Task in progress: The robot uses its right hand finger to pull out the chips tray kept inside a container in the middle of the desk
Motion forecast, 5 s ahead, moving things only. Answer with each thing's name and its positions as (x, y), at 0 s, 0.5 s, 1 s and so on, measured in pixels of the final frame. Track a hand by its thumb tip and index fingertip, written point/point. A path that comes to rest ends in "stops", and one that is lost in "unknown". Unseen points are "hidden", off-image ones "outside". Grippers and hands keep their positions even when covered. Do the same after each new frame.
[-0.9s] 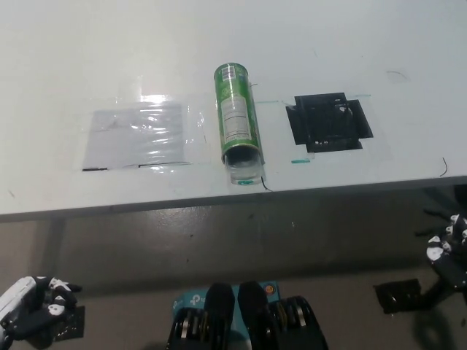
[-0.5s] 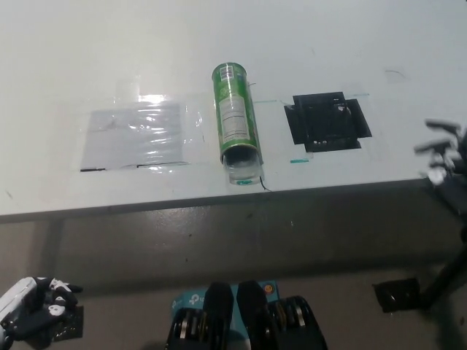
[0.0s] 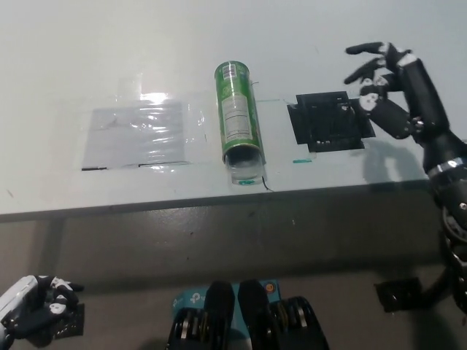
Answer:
clear plastic chips tray: (239, 131) (239, 131) (239, 131) (239, 131) (240, 132) (239, 141) (238, 156) (242, 177) (248, 199) (253, 200) (255, 200)
left robot hand: (65, 297)/(85, 288) (63, 295)/(82, 287) (61, 293)/(80, 284) (59, 290)/(77, 280) (56, 285)/(74, 275) (54, 279)/(73, 270) (55, 277)/(74, 268) (56, 279)/(75, 270) (56, 282)/(75, 271) (56, 286)/(75, 276) (56, 289)/(75, 279)
right robot hand: (366, 79)/(346, 50) (306, 95)/(283, 76) (271, 149)/(247, 125) (257, 162)/(240, 146) (254, 174)/(237, 165) (261, 191)/(239, 184) (261, 212)/(241, 202) (266, 235)/(245, 223) (275, 252)/(251, 230) (282, 227)/(261, 191) (319, 216)/(304, 174)

